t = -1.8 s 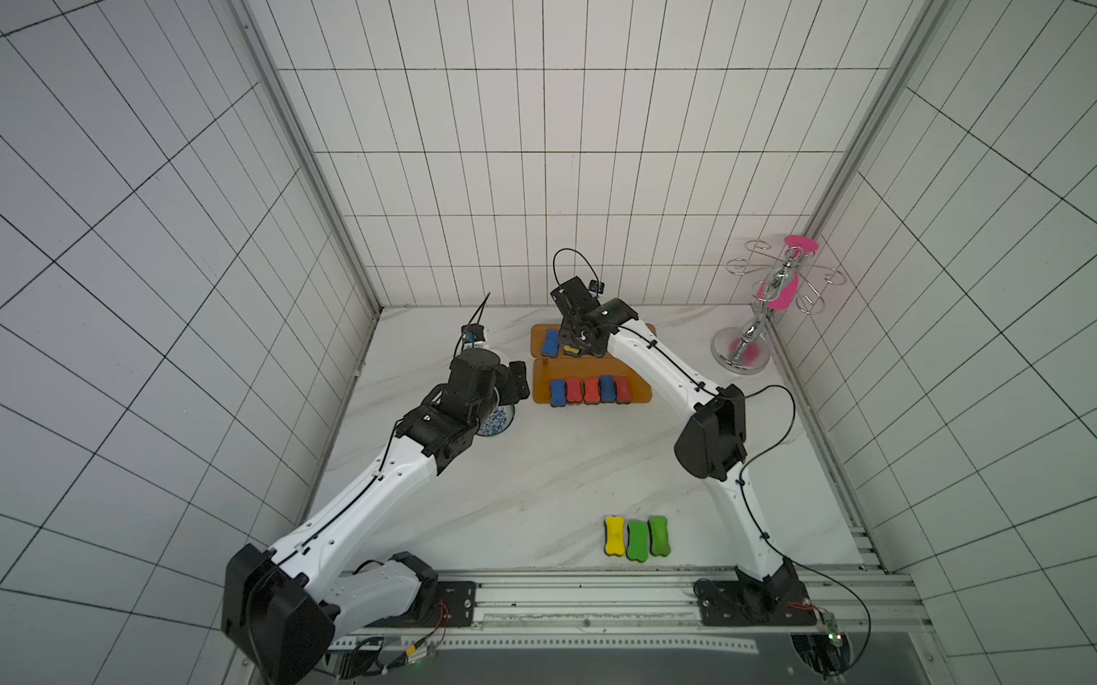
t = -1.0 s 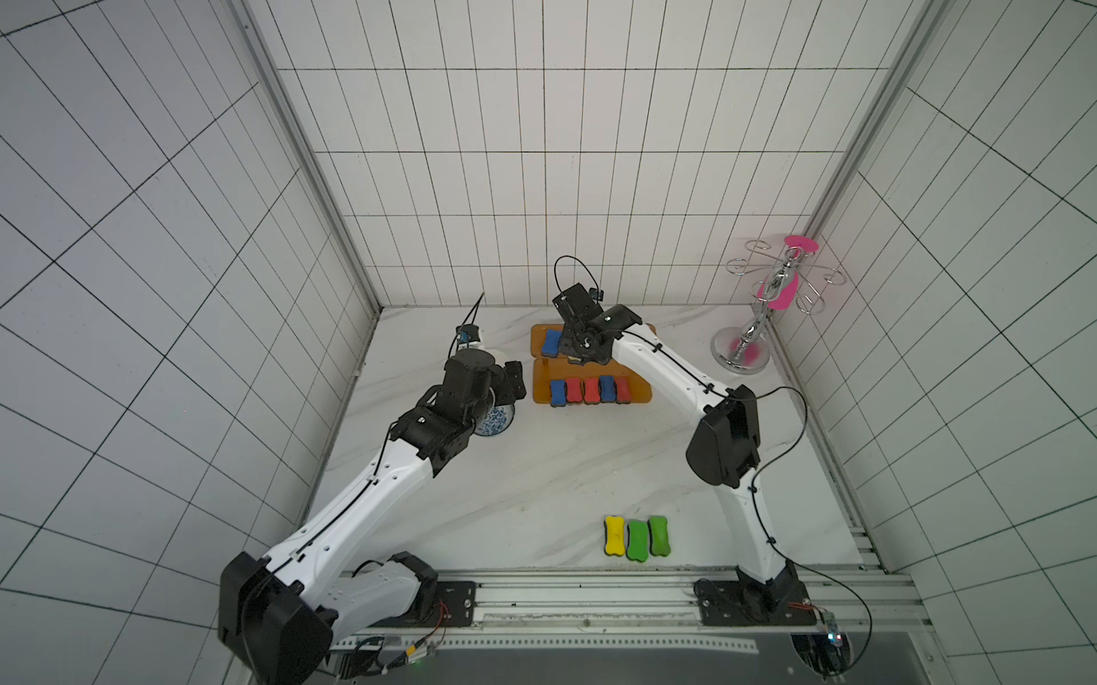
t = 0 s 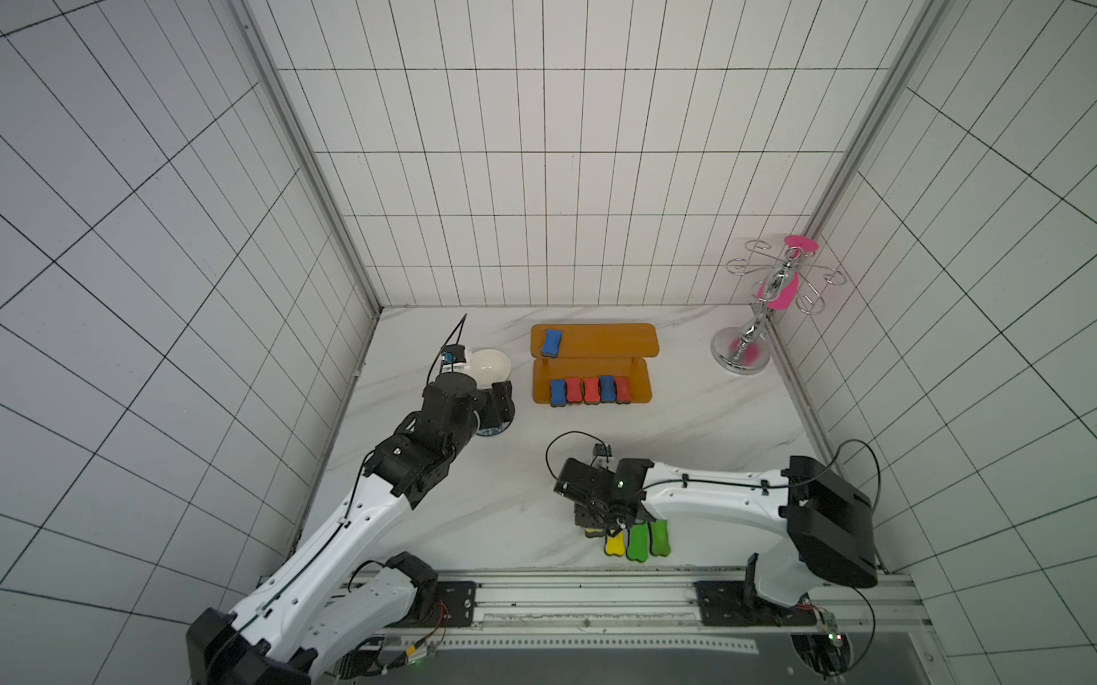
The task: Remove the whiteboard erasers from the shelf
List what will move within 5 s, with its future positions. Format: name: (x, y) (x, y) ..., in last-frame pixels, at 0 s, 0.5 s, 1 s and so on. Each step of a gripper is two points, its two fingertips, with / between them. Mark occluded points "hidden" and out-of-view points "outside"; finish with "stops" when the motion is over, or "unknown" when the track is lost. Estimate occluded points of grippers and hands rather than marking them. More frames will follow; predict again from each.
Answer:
robot's left gripper: (471, 390)/(508, 385) (472, 393)/(509, 388) (473, 393)/(510, 389) (473, 393)/(510, 388) (476, 389)/(513, 384) (513, 347)/(548, 343) (530, 329)/(564, 327) (530, 320)/(563, 320) (536, 320)/(567, 322) (546, 325)/(577, 330) (542, 339)/(566, 344)
robot's right gripper: (588, 514)/(598, 514) (588, 522)/(600, 523) (586, 523)/(604, 526) (589, 528)/(608, 529) (597, 506)/(615, 507) (622, 416)/(641, 413) (638, 398)/(655, 396) stops

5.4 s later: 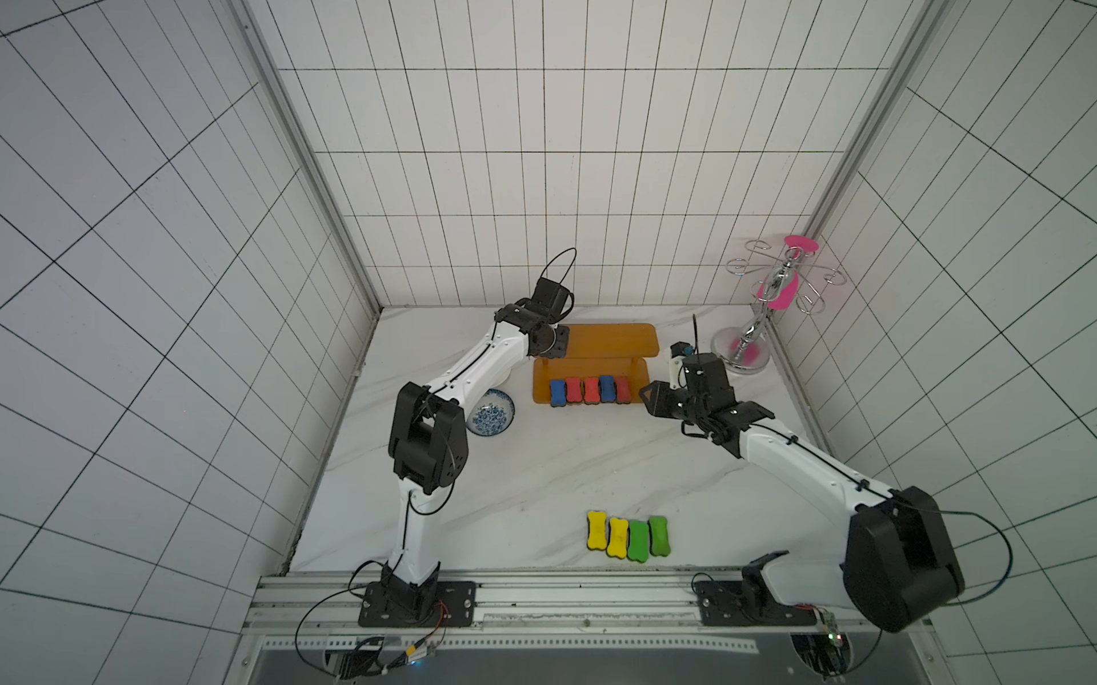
robot's left gripper: (544, 343)/(559, 345) (552, 374)/(566, 375) (565, 507)/(579, 510) (561, 522)/(578, 524) (559, 522)/(583, 524) (562, 523)/(579, 525) (565, 522)/(580, 523) (564, 521)/(583, 523) (554, 469)/(578, 468) (513, 339)/(536, 328) (531, 338)/(549, 328)
robot's right gripper: (640, 392)/(652, 393) (657, 386)/(668, 387) (686, 418)/(697, 420) (694, 433)/(704, 436) (690, 441)/(700, 444) (690, 441)/(700, 444) (691, 441)/(701, 444) (691, 442)/(700, 444) (682, 434)/(693, 437) (667, 355)/(679, 361) (658, 336)/(667, 343)

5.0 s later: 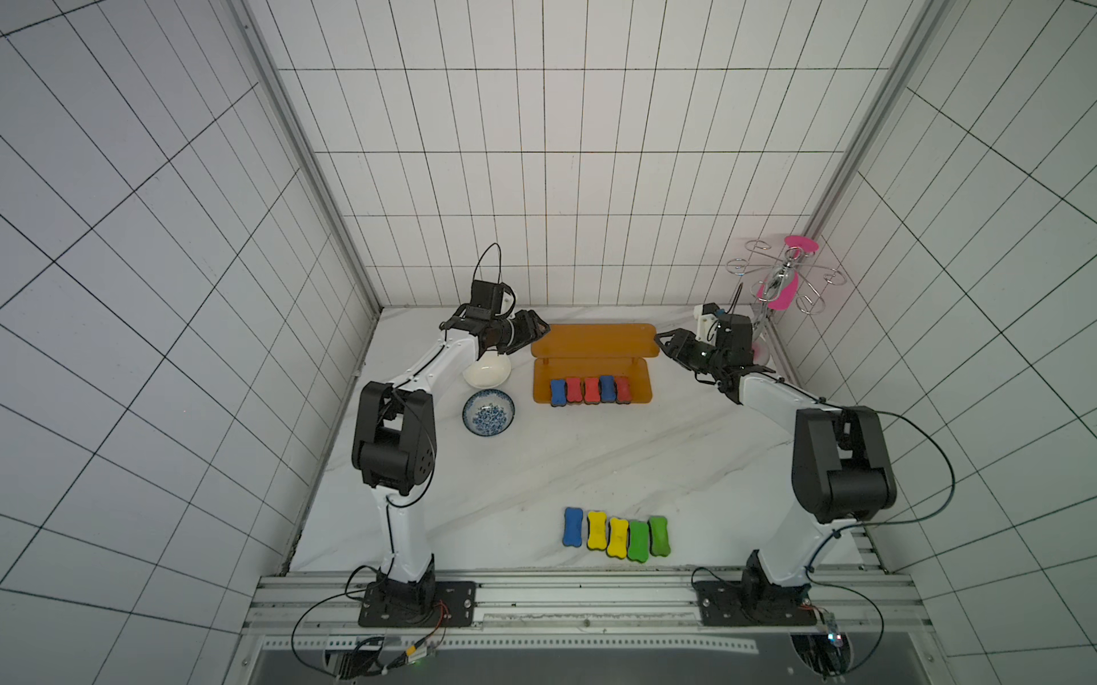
red eraser: (622, 390) (625, 390) (628, 389) (629, 389) (629, 389) (629, 389) (629, 389) (633, 386) (640, 394) (652, 450) (657, 490)
robot's left gripper: (531, 338)/(549, 328) (536, 342)/(548, 336) (540, 359)/(548, 354) (530, 365)/(546, 355) (526, 358)/(544, 347) (528, 362)/(547, 352) (530, 364)/(547, 354) (530, 365)/(547, 355) (528, 368)/(546, 358) (521, 378)/(540, 367) (520, 384)/(539, 374)
robot's right gripper: (657, 336)/(666, 343) (651, 333)/(659, 339) (647, 332)/(653, 336) (646, 329)/(656, 334) (658, 360)/(666, 366) (635, 384)/(642, 389) (629, 381)/(636, 386) (634, 383)/(635, 383) (644, 372)/(645, 373) (657, 457)/(658, 458) (664, 487)/(665, 488)

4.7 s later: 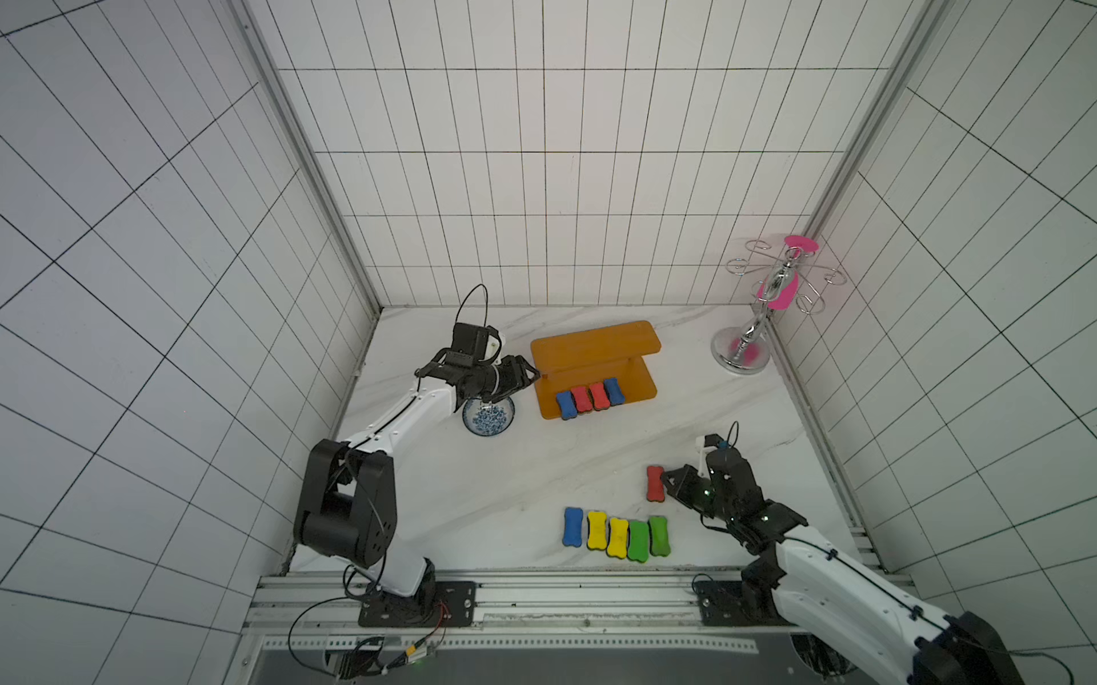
robot's right gripper: (660, 477)/(661, 478) (663, 491)/(664, 492) (662, 491)/(663, 491) (661, 491)/(664, 493) (661, 494)/(665, 496) (659, 495)/(668, 500) (652, 445)/(661, 450) (631, 397)/(637, 402) (619, 387)/(626, 392) (612, 387)/(620, 391) (615, 389)/(616, 390)

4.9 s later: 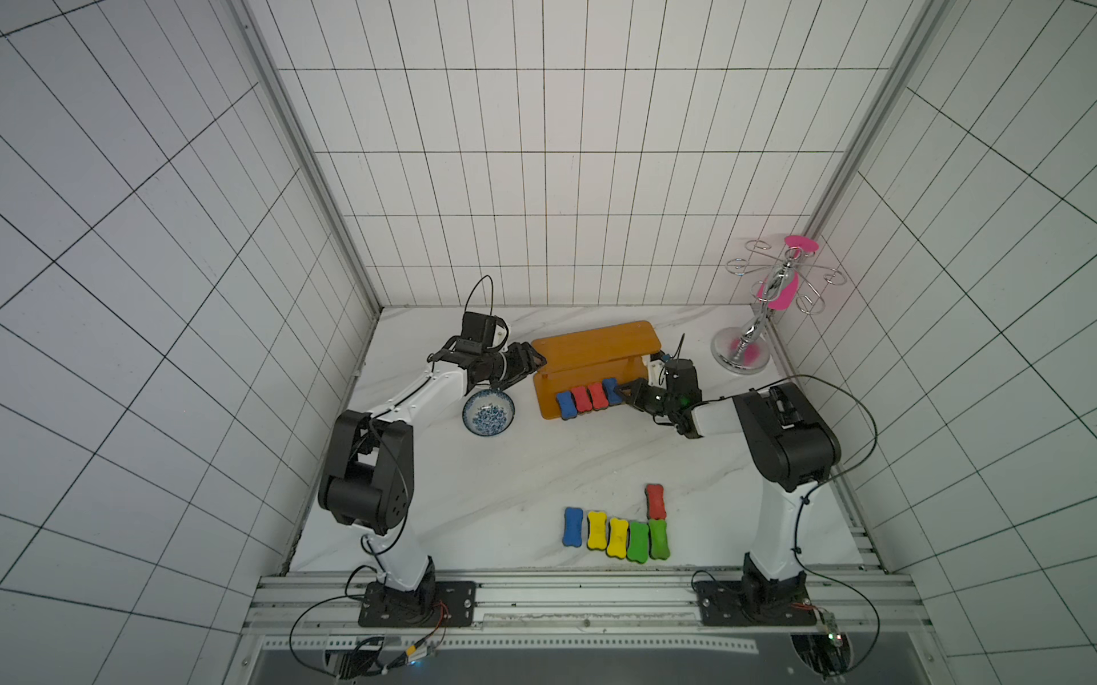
blue eraser: (612, 392) (619, 392) (631, 399) (627, 476) (634, 493) (636, 496) stops
robot's left gripper: (526, 373)/(545, 361) (523, 373)/(542, 360) (520, 372)/(540, 359) (511, 380)/(533, 368) stops
robot's right gripper: (615, 389)/(616, 390) (622, 390)/(623, 390) (636, 397)/(636, 398) (633, 474)/(634, 474) (638, 492)/(640, 493) (642, 494)/(643, 495) (641, 496)/(642, 497) (642, 497)/(650, 502) (668, 480)/(681, 487) (661, 498)/(675, 504) (657, 497)/(668, 501)

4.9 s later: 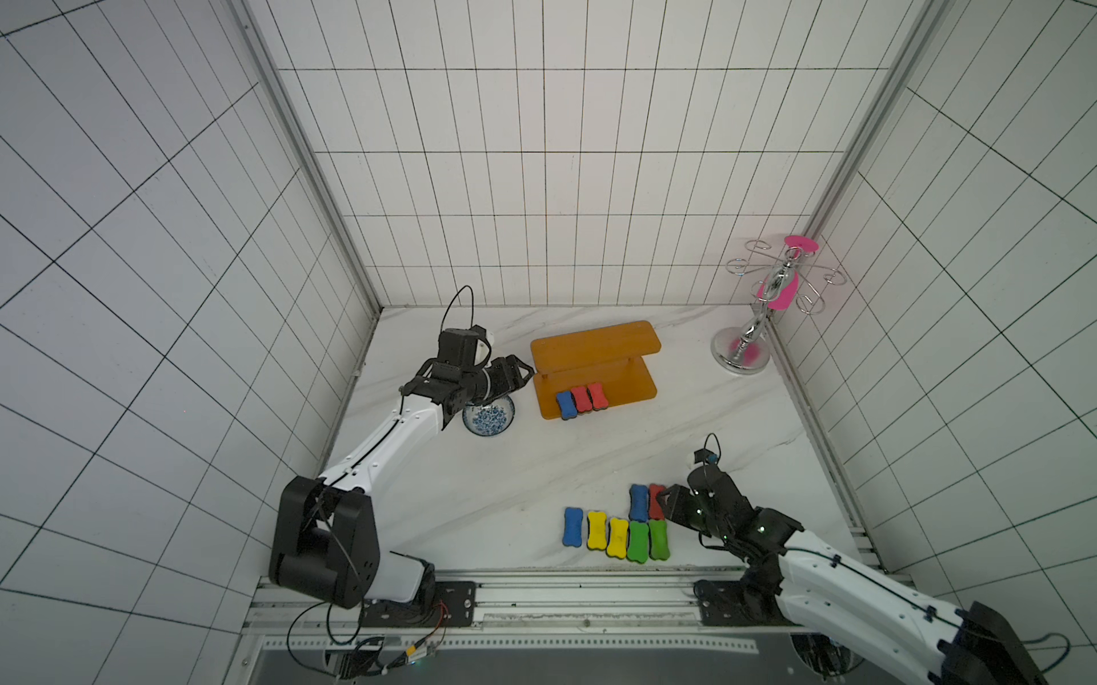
red eraser: (598, 396) (598, 396) (598, 396) (598, 396) (598, 396) (598, 396) (599, 397) (605, 400) (611, 402) (621, 409) (625, 442)
robot's right gripper: (657, 497)/(668, 501) (657, 498)/(670, 503) (639, 434)/(651, 439) (614, 389)/(621, 395) (602, 386)/(608, 391) (597, 389)/(603, 393) (601, 391)/(602, 391) (609, 387)/(610, 387) (614, 397)/(614, 398) (628, 395)/(629, 396) (631, 439)/(632, 439)

